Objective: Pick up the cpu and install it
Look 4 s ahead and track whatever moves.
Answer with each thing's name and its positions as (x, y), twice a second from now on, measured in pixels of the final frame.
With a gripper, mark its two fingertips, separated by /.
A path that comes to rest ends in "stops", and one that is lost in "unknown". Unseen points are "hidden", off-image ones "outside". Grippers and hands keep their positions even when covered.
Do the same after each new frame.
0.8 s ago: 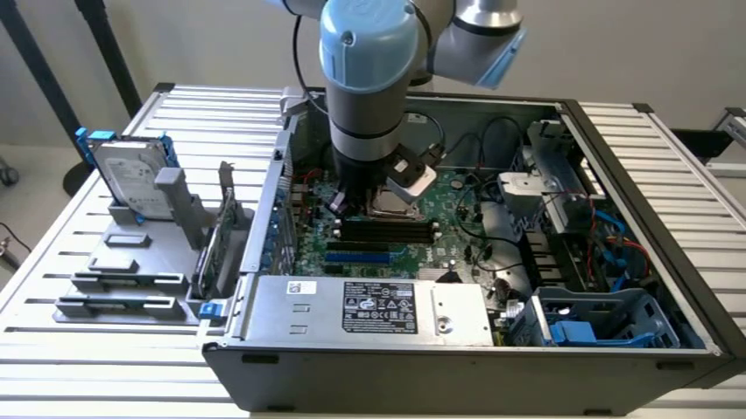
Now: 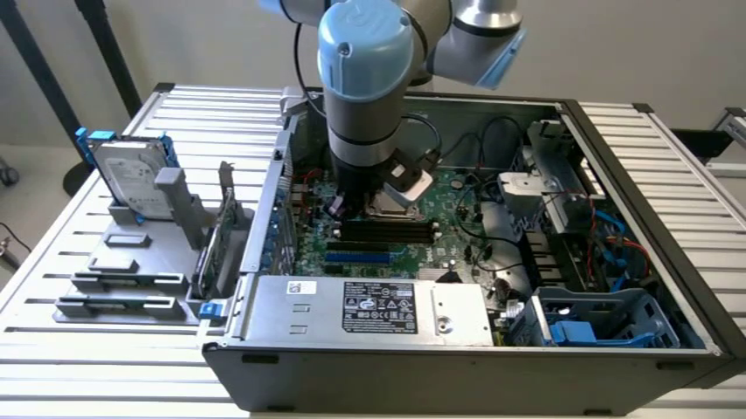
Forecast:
gripper: (363, 217)/(363, 217) (362, 218)/(363, 217) (362, 219)/(362, 218) (361, 219)/(362, 219) (361, 221)/(362, 221) (361, 217)/(361, 216) (361, 208)/(361, 208) (361, 200)/(361, 200) (360, 196)/(360, 196)

